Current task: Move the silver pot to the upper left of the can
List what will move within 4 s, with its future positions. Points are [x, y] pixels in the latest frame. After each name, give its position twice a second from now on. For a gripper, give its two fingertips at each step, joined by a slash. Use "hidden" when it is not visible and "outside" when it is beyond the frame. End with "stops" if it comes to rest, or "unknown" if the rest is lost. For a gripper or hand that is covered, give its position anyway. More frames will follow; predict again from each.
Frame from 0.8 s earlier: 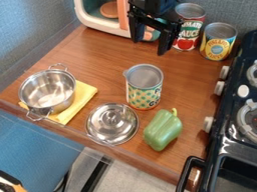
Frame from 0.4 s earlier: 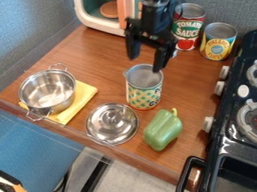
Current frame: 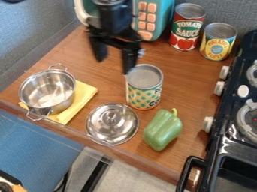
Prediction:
silver pot: [47, 92] [47, 92] [47, 92] [47, 92] [53, 87] [85, 59] [112, 52] [127, 54] [132, 58]
black robot gripper: [100, 61]/[127, 74] [69, 82]/[96, 95] [52, 98]/[77, 109] [57, 103]/[74, 110] [68, 92]/[76, 96] [100, 64]/[105, 66] [127, 58]/[131, 60] [143, 60]/[147, 63] [148, 62]/[156, 66]

